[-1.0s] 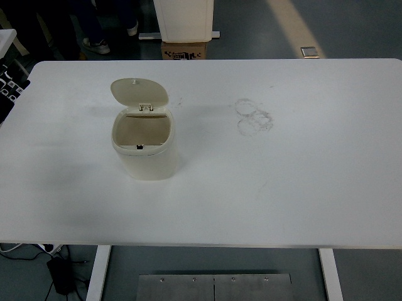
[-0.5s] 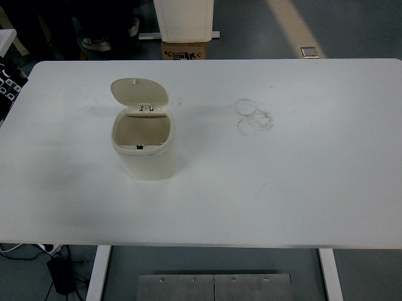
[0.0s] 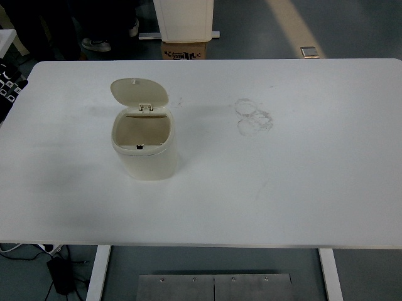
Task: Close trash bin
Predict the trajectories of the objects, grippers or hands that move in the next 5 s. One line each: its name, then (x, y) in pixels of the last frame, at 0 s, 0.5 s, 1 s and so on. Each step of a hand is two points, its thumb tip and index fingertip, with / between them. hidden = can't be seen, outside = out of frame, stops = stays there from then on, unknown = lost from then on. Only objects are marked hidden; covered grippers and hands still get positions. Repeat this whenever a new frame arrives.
cream trash bin lid: (139, 93) (139, 93) (139, 93) (139, 93) (139, 93) (139, 93) (139, 93) (139, 94) (139, 99) (140, 107) (140, 118)
black and white robot hand: (27, 81)/(21, 73) (29, 82)/(23, 75) (36, 82)/(29, 75) (46, 52)/(38, 43) (63, 25)/(55, 15) (98, 18)/(92, 6) (131, 39)/(124, 22) (144, 82)/(139, 60) (149, 111)/(142, 88) (148, 132)/(143, 108) (146, 149)/(142, 124)

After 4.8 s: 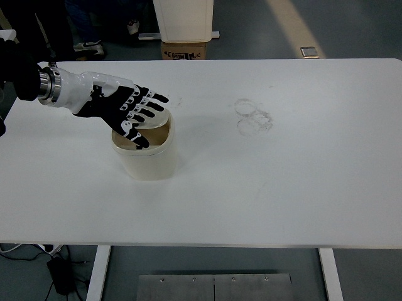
cream trash bin lid: (140, 115) (141, 122) (142, 126) stops
black and white robot hand: (148, 146)/(144, 121) (143, 155)/(139, 130) (141, 160)/(138, 137) (141, 163)/(137, 140) (141, 129)/(136, 107) (135, 79)/(129, 58) (130, 44)/(124, 23) outside outside (41, 44)/(33, 35) (37, 68)/(29, 61)

